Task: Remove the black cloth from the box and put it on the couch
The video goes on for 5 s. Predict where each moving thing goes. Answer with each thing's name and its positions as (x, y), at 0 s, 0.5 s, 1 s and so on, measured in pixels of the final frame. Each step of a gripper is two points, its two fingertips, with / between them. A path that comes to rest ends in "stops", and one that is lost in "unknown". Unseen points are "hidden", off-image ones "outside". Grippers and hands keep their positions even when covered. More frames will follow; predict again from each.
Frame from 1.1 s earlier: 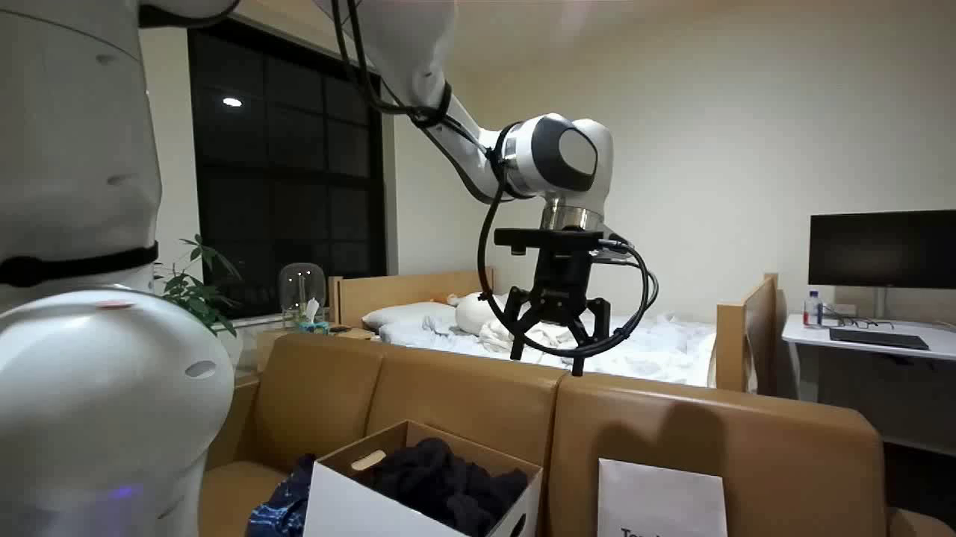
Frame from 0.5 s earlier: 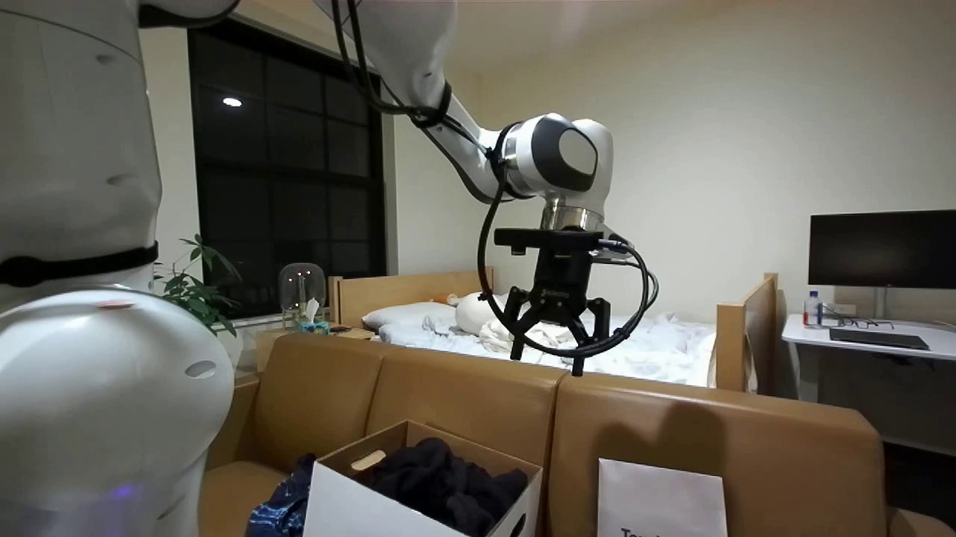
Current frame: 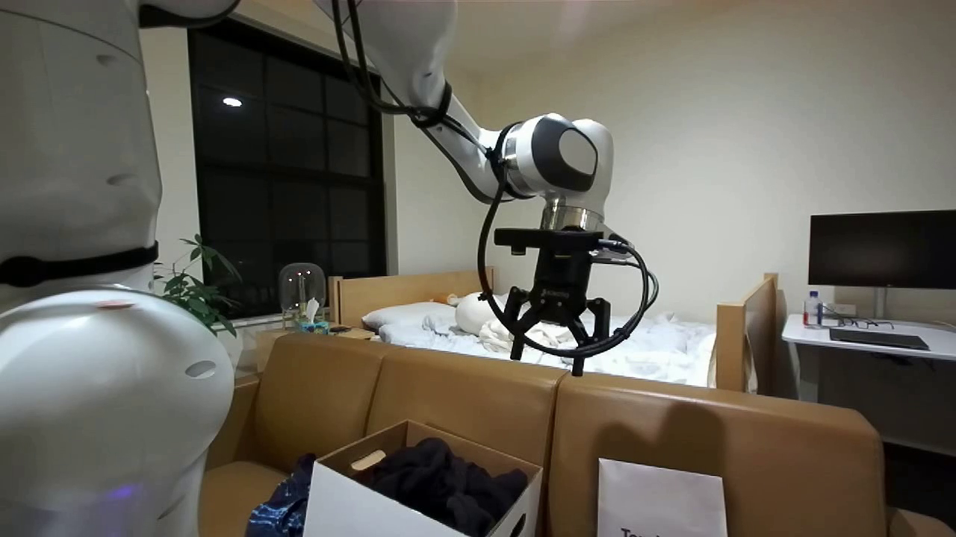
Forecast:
black cloth: (445, 486) (445, 486) (445, 486) (445, 486) (445, 486) (445, 486) (446, 488) (447, 489) (445, 483) (443, 470) (441, 458)
gripper: (575, 376)/(519, 362) (567, 366)/(514, 356) (496, 389)/(451, 384) (471, 423)/(426, 417) (457, 416)/(416, 414) (453, 470)/(413, 469) (455, 491)/(423, 489) (446, 489)/(433, 489) (437, 483)/(431, 482) (441, 439)/(436, 439) (440, 382)/(435, 383)

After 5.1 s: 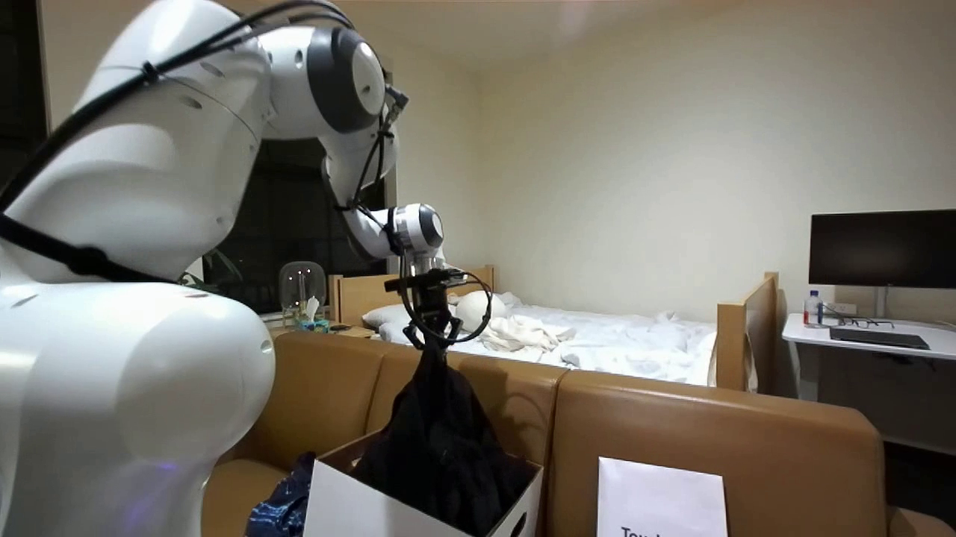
black cloth: (441, 455) (445, 439) (457, 426) (493, 405) (584, 360) (691, 360) (783, 415) (659, 479) (678, 500) (697, 521) (704, 528)
gripper: (441, 370)/(436, 371) (464, 330)/(459, 331) (471, 324)/(465, 325) (515, 281)/(509, 282) (610, 195)/(604, 197) (760, 126)/(751, 129) (745, 235)/(738, 235) (693, 362)/(688, 359) (652, 372)/(633, 360) (620, 283)/(577, 280) (554, 245)/(510, 256)

